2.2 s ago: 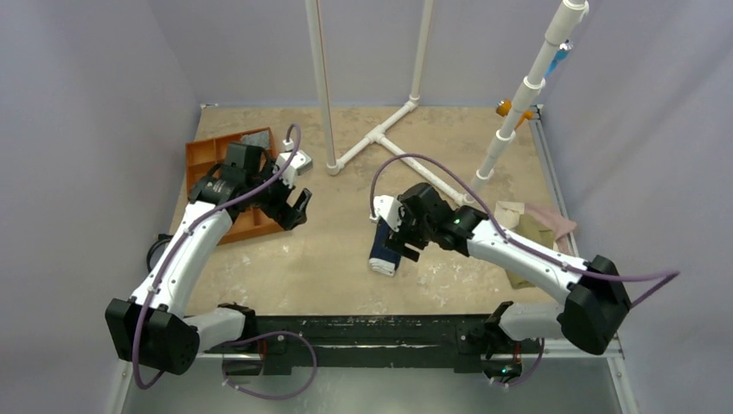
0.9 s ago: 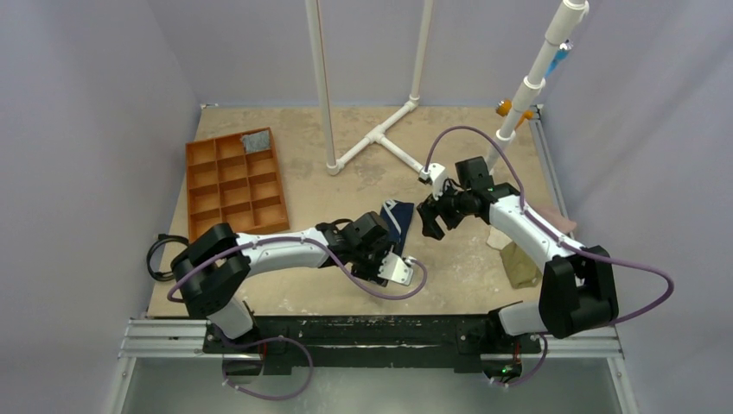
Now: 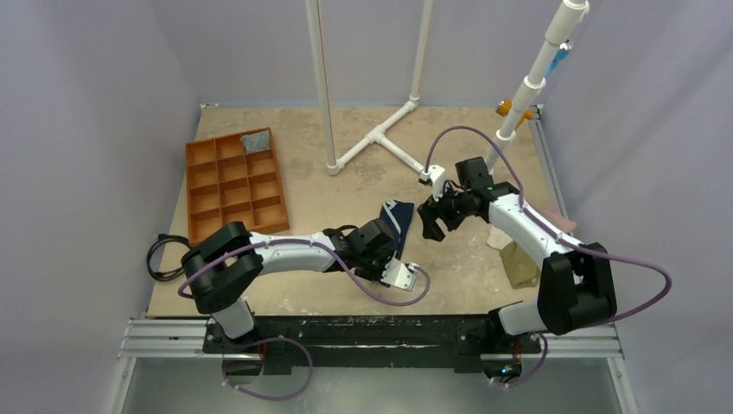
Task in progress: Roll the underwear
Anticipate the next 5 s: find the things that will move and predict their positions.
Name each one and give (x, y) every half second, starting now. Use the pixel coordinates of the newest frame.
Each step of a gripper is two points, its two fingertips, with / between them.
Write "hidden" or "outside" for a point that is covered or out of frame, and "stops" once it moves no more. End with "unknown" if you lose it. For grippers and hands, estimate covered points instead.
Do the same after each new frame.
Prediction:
robot's left gripper: (382, 260)/(378, 272) (381, 270)/(381, 271) (379, 275)/(379, 276) (385, 272)/(385, 273) (387, 266)/(387, 266) (387, 267)/(387, 267) (388, 265)/(388, 265) (388, 265)/(388, 265) (387, 265)/(388, 265) (380, 262)/(383, 262) (355, 250)/(359, 250)
robot's right gripper: (424, 235)/(439, 217) (423, 234)/(438, 217) (436, 221)/(452, 207) (444, 239)/(456, 222) (429, 256)/(436, 231) (404, 272)/(405, 244) (397, 278)/(396, 252) (397, 274)/(396, 258) (395, 268)/(395, 265) (398, 277)/(398, 274) (399, 281)/(399, 278)

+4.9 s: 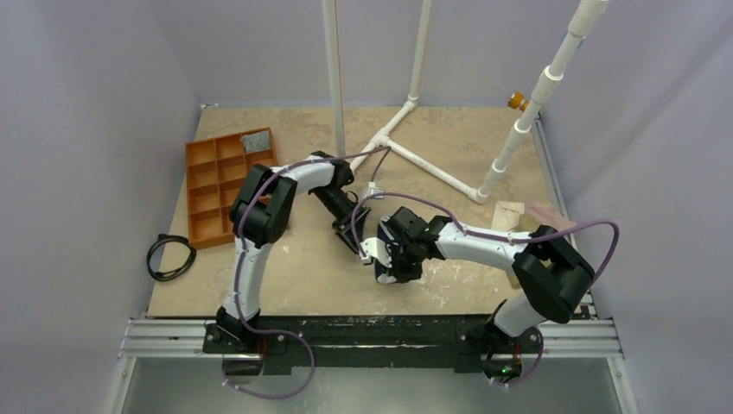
navy underwear with white trim: (388, 249) (387, 244) (387, 241) (387, 242) (388, 245) (388, 245) hidden (386, 248) (384, 252) (380, 252) (374, 245)
robot's left gripper: (359, 252)/(363, 252) (328, 241)/(331, 243) (315, 242)/(318, 249) (341, 249)/(342, 259) (376, 262)/(374, 272) (383, 264)/(381, 273) (383, 265)/(382, 270) (384, 269)/(384, 270) (378, 274)/(378, 275) (376, 270)/(376, 271) (374, 262)/(374, 263)
robot's right gripper: (399, 281)/(399, 278) (396, 270)/(396, 268) (393, 270)/(393, 268) (392, 270)/(392, 269) (393, 271)/(393, 270) (394, 272)/(394, 271) (394, 272)/(394, 271) (397, 266)/(397, 260) (405, 254)/(408, 243) (421, 247)/(427, 237) (432, 229)/(444, 216)

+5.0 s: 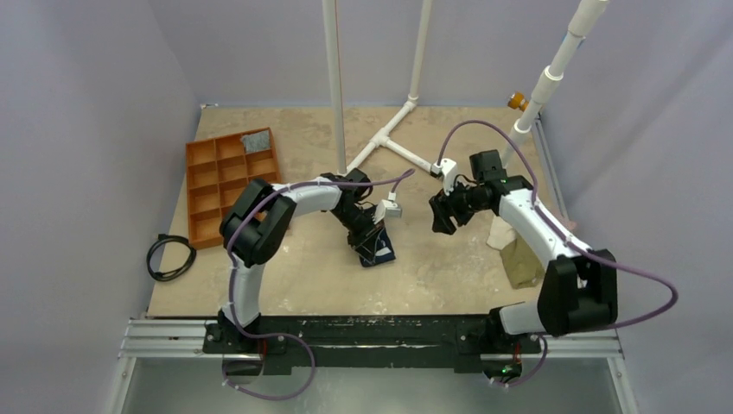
navy underwear with white trim: (373, 245) (372, 238) (371, 239) (371, 239) (371, 241) (371, 241) (371, 250) (369, 257) (361, 261) stops
robot's left gripper: (375, 261)/(375, 262) (375, 254)/(375, 254) (372, 254)/(372, 254) (372, 253)/(373, 253) (372, 254)/(373, 253) (369, 256)/(372, 254) (357, 244)/(361, 244) (316, 235)/(323, 237) (281, 237)/(289, 240) (273, 230)/(283, 238) (328, 245)/(331, 262)
robot's right gripper: (433, 229)/(445, 215) (421, 240)/(430, 219) (394, 263)/(395, 240) (385, 260)/(386, 238) (382, 260)/(381, 247) (381, 260)/(381, 257) (384, 269)/(384, 266) (382, 277)/(382, 274) (373, 280)/(373, 277) (372, 275)/(373, 274) (370, 273)/(370, 272)

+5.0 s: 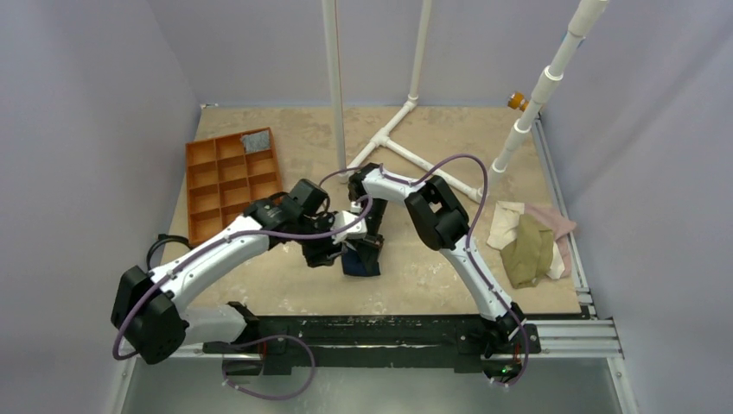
navy underwear with white trim: (361, 256) (361, 256) (361, 257) (365, 256) hidden hidden hidden (391, 253) stops
robot's left gripper: (330, 246)/(333, 263) (357, 256)/(357, 275) (353, 261)/(353, 280) (360, 259)/(361, 278) (370, 264)/(370, 280) (371, 270)/(372, 272) (383, 269)/(384, 272) stops
robot's right gripper: (370, 273)/(370, 272) (370, 273)/(370, 272) (370, 273)/(370, 273) (375, 273)/(376, 272) (385, 273)/(386, 273) (386, 273)/(387, 272) (393, 258)/(398, 253) (393, 240)/(397, 233) (390, 240)/(392, 234) (393, 250)/(396, 246) (398, 244)/(403, 240)

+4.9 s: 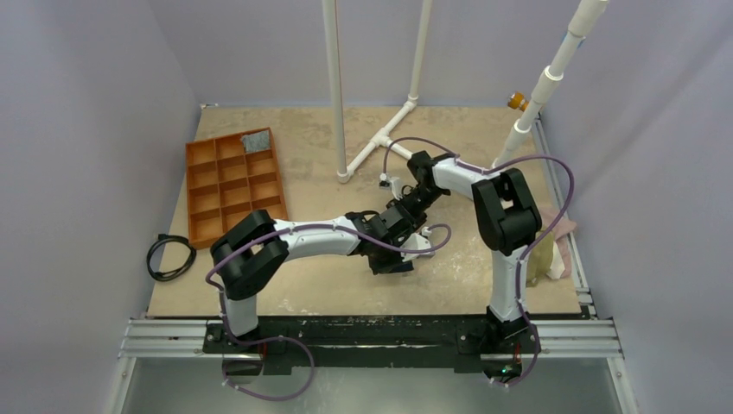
robot's right gripper: (398, 244)/(403, 240) (400, 242)/(405, 238) (400, 241)/(408, 236) (403, 239)/(411, 234) (419, 228)/(426, 224) (429, 223)/(438, 218) (433, 228)/(442, 219) (417, 248)/(422, 225) (404, 271)/(404, 246) (396, 282)/(393, 258) (394, 280)/(393, 265)

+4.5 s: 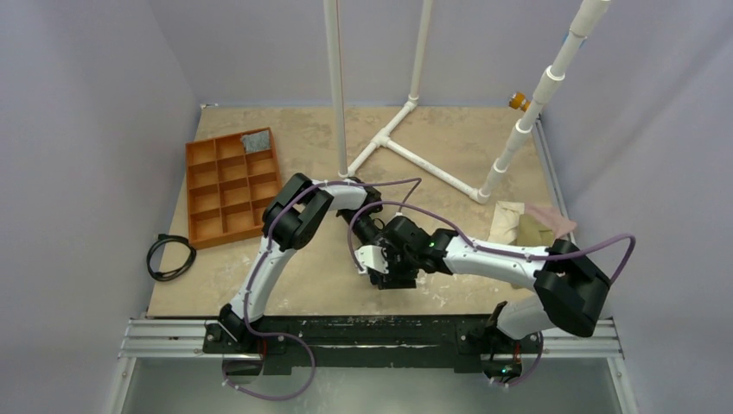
robot's left gripper: (382, 279)/(383, 278) (382, 279)/(383, 278) (382, 278)/(383, 278) (372, 269)/(377, 270) (357, 254)/(363, 256) (327, 243)/(333, 245) (302, 242)/(310, 247) (315, 236)/(320, 246) (357, 249)/(359, 263) (366, 259)/(368, 273) (369, 259)/(371, 272)
robot's right gripper: (396, 281)/(393, 258) (394, 279)/(393, 267) (393, 276)/(392, 272) (393, 278)/(392, 274) (393, 284)/(393, 279) (388, 287)/(388, 283) (382, 274)/(383, 272) stops

